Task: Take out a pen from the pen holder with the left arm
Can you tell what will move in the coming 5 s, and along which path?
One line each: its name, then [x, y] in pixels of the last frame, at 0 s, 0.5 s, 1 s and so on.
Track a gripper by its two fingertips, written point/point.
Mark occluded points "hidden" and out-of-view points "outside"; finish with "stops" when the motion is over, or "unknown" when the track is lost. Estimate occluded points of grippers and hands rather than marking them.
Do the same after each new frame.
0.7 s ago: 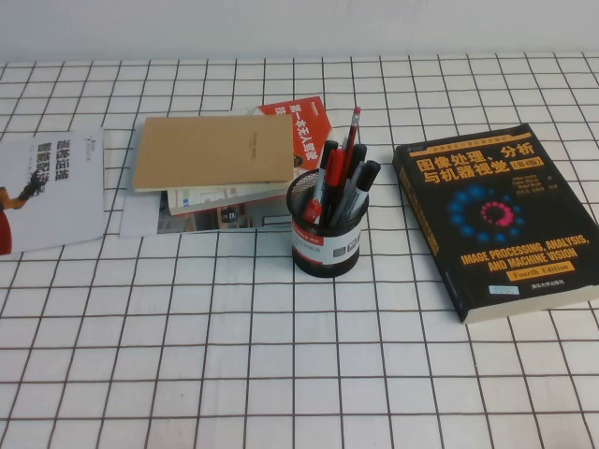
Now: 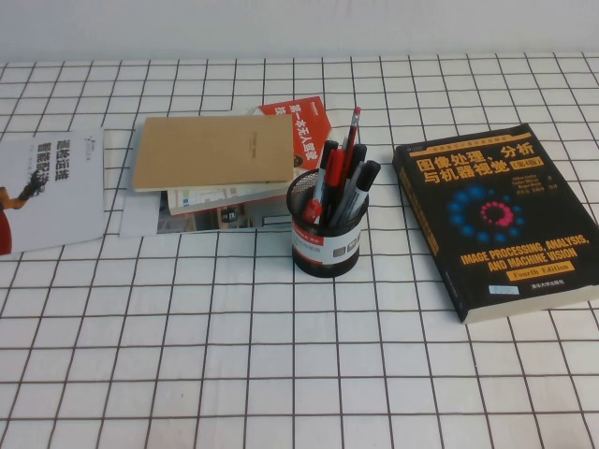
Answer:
black robot gripper: outside outside outside outside [146, 172]/[142, 155] [263, 172]/[245, 152] [307, 201]/[285, 169] [327, 238]/[304, 190] [329, 231]/[309, 193] [330, 221]/[313, 191] [330, 209]/[316, 188]

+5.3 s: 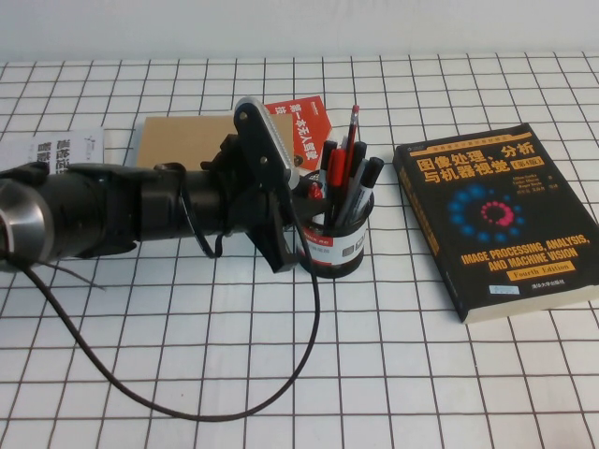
red retractable pen: [314, 216] [312, 185] [264, 128] [209, 218] [153, 308] [162, 316] [171, 325] [160, 316] stops
black robot gripper: [330, 202]/[318, 185] [333, 164]/[318, 145] [291, 100]/[273, 84] [237, 184]/[220, 172] [183, 268]/[168, 260] [186, 274]/[170, 269] [189, 280]/[172, 279] [190, 270]/[163, 269] [164, 187]/[139, 182] outside outside

